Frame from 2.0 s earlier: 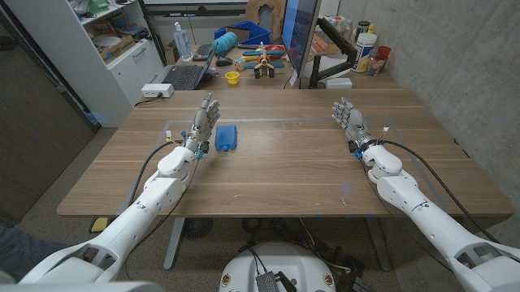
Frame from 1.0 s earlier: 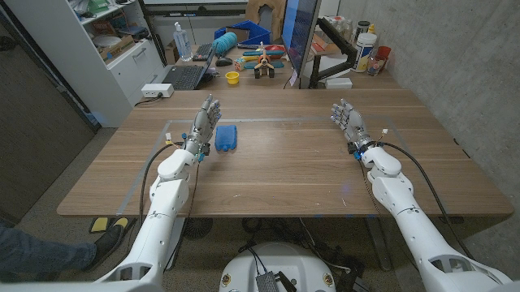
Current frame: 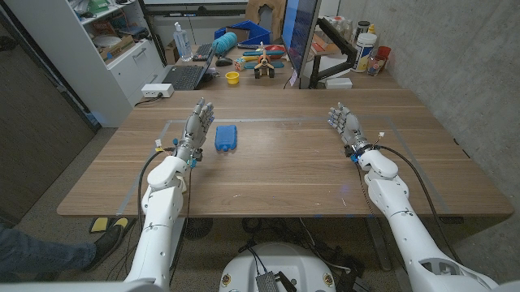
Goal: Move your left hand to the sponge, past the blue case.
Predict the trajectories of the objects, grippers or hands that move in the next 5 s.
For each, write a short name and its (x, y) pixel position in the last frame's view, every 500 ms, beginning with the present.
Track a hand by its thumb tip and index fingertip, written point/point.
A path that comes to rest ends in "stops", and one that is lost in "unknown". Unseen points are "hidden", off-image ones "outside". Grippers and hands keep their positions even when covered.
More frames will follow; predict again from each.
left robot hand: (203, 98)/(210, 103) (202, 100)/(210, 105) (201, 102)/(208, 105) (198, 104)/(206, 106) (196, 105)/(204, 106) (196, 105)/(204, 106) (198, 106)/(204, 107) (198, 109)/(202, 108) (195, 113)/(198, 111) (193, 116)/(194, 114) (191, 119)/(192, 116)

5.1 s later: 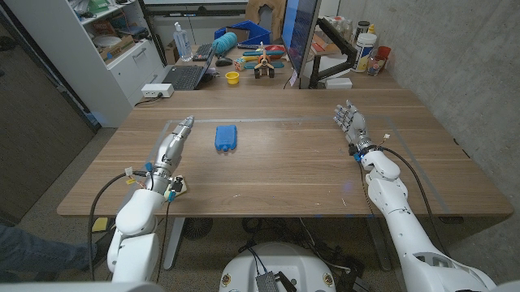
left robot hand: (190, 120)/(192, 117) (187, 122)/(188, 118) (184, 124)/(183, 120) (182, 127)/(180, 123) (181, 132)/(178, 127) (181, 136)/(176, 132) (181, 139)/(175, 135) (179, 143)/(172, 139) (178, 148)/(168, 142) (179, 152)/(168, 145) (181, 156)/(168, 148)

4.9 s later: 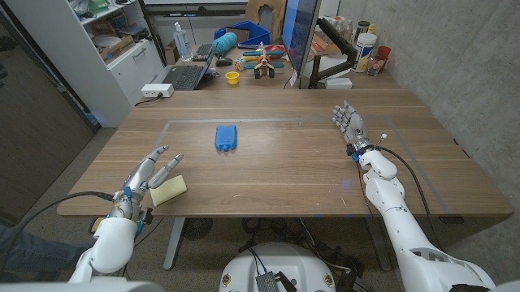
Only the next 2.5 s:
left robot hand: (181, 155)/(168, 147) (181, 160)/(166, 151) (181, 164)/(164, 154) (182, 167)/(165, 157) (184, 170)/(168, 160) (185, 170)/(169, 161)

